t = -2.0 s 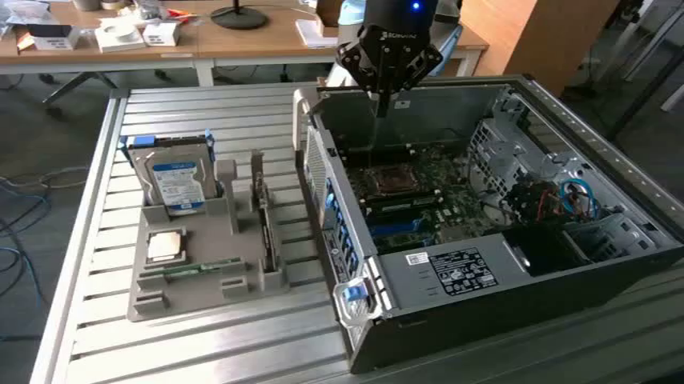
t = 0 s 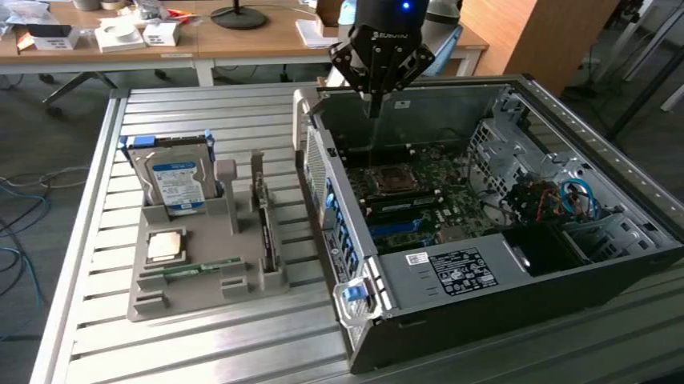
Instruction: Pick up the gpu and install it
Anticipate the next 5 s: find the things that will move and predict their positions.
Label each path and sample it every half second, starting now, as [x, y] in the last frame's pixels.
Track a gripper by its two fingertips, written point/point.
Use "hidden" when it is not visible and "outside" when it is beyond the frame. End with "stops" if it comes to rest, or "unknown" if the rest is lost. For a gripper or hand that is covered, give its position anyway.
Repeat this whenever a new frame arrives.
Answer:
gripper: [371, 113]/[370, 113] [362, 114]/[362, 114] [354, 115]/[353, 115] [346, 116]/[346, 116] [337, 117]/[337, 117] [328, 119]/[327, 119] [317, 120]/[316, 120] [305, 121]/[305, 121] [296, 122]/[295, 122] [286, 123]/[286, 123] [278, 124]/[277, 124]

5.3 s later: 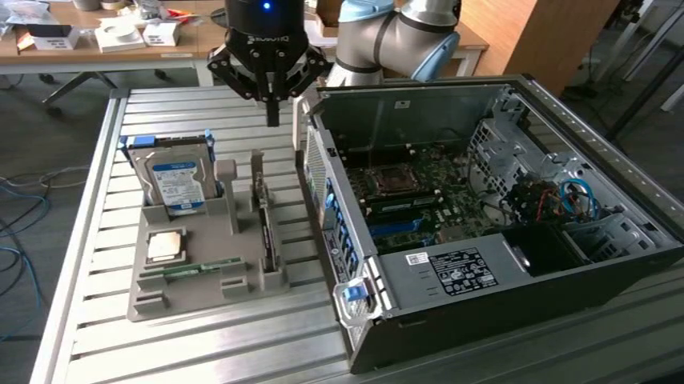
gripper: [272, 125]/[272, 125] [265, 126]/[265, 126] [261, 126]/[260, 126] [261, 127]/[260, 127] [261, 130]/[260, 130] [260, 133]/[260, 133] [260, 138]/[260, 138] [260, 143]/[259, 143] [259, 147]/[259, 147] stops

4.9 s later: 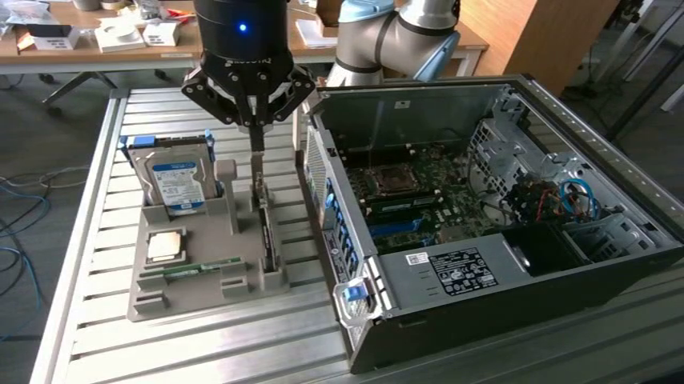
gripper: [259, 149]/[258, 149] [259, 149]/[258, 149] [260, 149]/[257, 150] [270, 148]/[247, 150] [273, 149]/[245, 151] [273, 154]/[245, 156] [273, 160]/[246, 162] [274, 165]/[247, 167] [274, 170]/[248, 173] [274, 175]/[248, 178] [274, 180]/[249, 182]

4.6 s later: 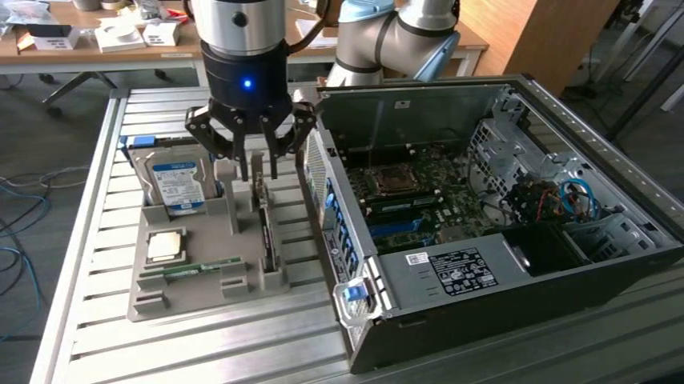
gripper: [274, 176]/[248, 179] [274, 181]/[249, 183] [274, 185]/[249, 188] [274, 190]/[249, 192] [274, 193]/[250, 195] [274, 194]/[250, 197] [275, 199]/[250, 201] [275, 201]/[251, 204] [276, 202]/[252, 205] stops

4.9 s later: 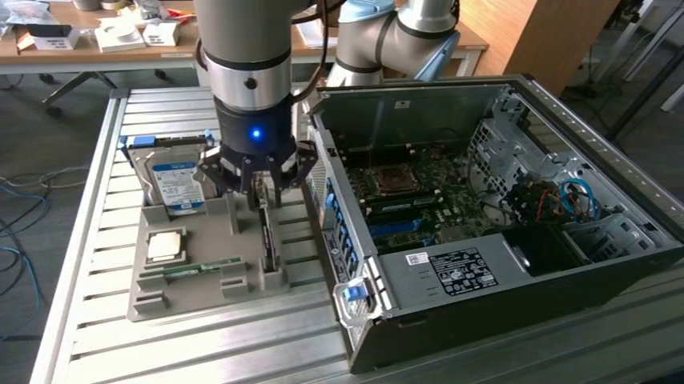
gripper: [279, 205]/[255, 208] [279, 209]/[256, 212] [279, 213]/[256, 215] [279, 215]/[256, 218] [280, 216]/[256, 219] [280, 218]/[257, 221] [280, 222]/[258, 224] stops

